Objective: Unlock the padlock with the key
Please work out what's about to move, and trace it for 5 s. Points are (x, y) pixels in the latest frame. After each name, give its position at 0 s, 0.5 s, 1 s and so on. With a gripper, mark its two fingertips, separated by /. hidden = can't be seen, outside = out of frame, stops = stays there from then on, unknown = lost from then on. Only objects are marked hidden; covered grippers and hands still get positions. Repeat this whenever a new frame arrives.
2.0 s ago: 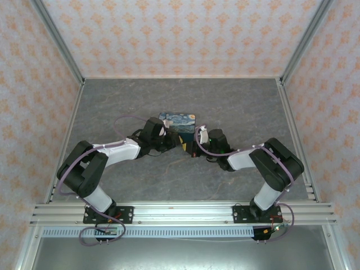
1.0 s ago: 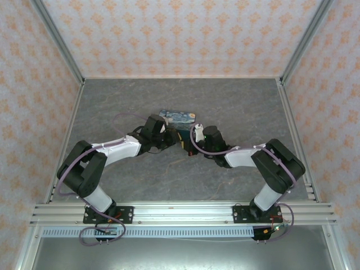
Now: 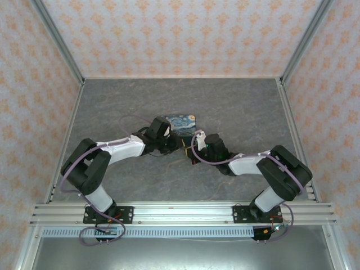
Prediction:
robot's left gripper: (180, 146)/(182, 145) (180, 148)/(182, 147) (176, 150)/(178, 149) (176, 148)/(178, 147) (176, 148)/(178, 146) (176, 148)/(178, 146) (176, 147)/(178, 146) (177, 146)/(179, 145) (178, 144)/(180, 142) (178, 139)/(180, 138) (178, 146)/(182, 143)
robot's right gripper: (187, 149)/(187, 149) (188, 151)/(188, 151) (187, 149)/(190, 148) (184, 152)/(190, 149) (181, 152)/(184, 151) (180, 150)/(182, 149) (181, 150)/(181, 150) (182, 147)/(182, 147) (182, 144)/(182, 144) (182, 139)/(182, 139) (182, 146)/(182, 146)

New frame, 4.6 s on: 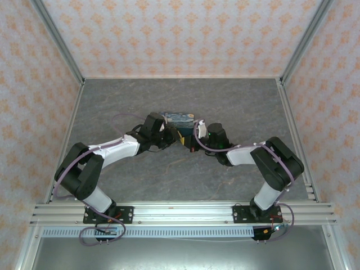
robot's left gripper: (178, 139)/(180, 138) (177, 147)/(181, 143) (165, 148)/(172, 141) (167, 146)/(171, 139) (170, 149)/(174, 143) (173, 147)/(176, 143) (175, 144)/(175, 143) stops
robot's right gripper: (182, 139)/(182, 139) (182, 146)/(182, 146) (180, 148)/(180, 148) (178, 148)/(178, 148) (178, 147)/(178, 147) (177, 147)/(177, 147) (179, 143)/(182, 147) (193, 143)/(200, 140) (190, 149)/(196, 140) (181, 154)/(184, 145) (178, 152)/(181, 145)

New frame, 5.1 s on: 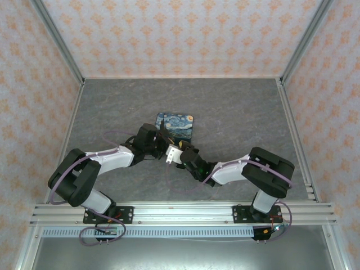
robot's left gripper: (172, 144)/(172, 144) (172, 144)/(172, 144) (172, 143)/(172, 143) (173, 142)/(173, 142) (173, 141)/(173, 141) (165, 146)/(170, 140) (147, 143)/(155, 133) (142, 133)/(153, 122) (151, 133)/(161, 125) (156, 135)/(163, 130) (156, 137)/(163, 131)
robot's right gripper: (177, 150)/(181, 143) (176, 148)/(178, 143) (177, 146)/(177, 146) (177, 145)/(177, 145) (177, 145)/(177, 145) (177, 146)/(177, 146) (179, 147)/(179, 147) (185, 141)/(191, 145) (180, 135)/(189, 139) (182, 127)/(190, 130) (179, 136)/(186, 138)

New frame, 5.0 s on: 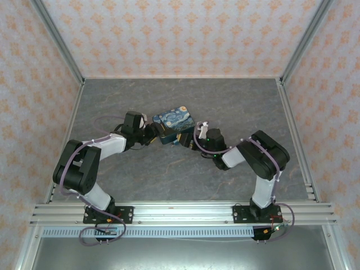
small blue padlock: (176, 141) (176, 141) (176, 141) (176, 141) (177, 141) (177, 141) (177, 141) (179, 140) (184, 136) (192, 138) (201, 146)
small silver key: (173, 146) (173, 145) (174, 145) (174, 145) (174, 146) (174, 146) (174, 146) (173, 146) hidden hidden (199, 151)
robot's left gripper: (156, 137)/(163, 131) (155, 138)/(163, 132) (155, 138)/(163, 132) (155, 139)/(163, 132) (155, 139)/(163, 132) (155, 139)/(163, 132) (155, 139)/(163, 132) (155, 139)/(163, 132) (155, 139)/(162, 132) (143, 137)/(157, 127) (122, 125)/(138, 118)
robot's right gripper: (179, 136)/(186, 138) (174, 135)/(181, 136) (175, 137)/(179, 137) (177, 140)/(180, 140) (177, 140)/(181, 140) (177, 137)/(180, 138) (178, 139)/(179, 139) (179, 139)/(179, 139) (186, 134)/(186, 134) (194, 133)/(194, 133) (206, 149)/(206, 149)

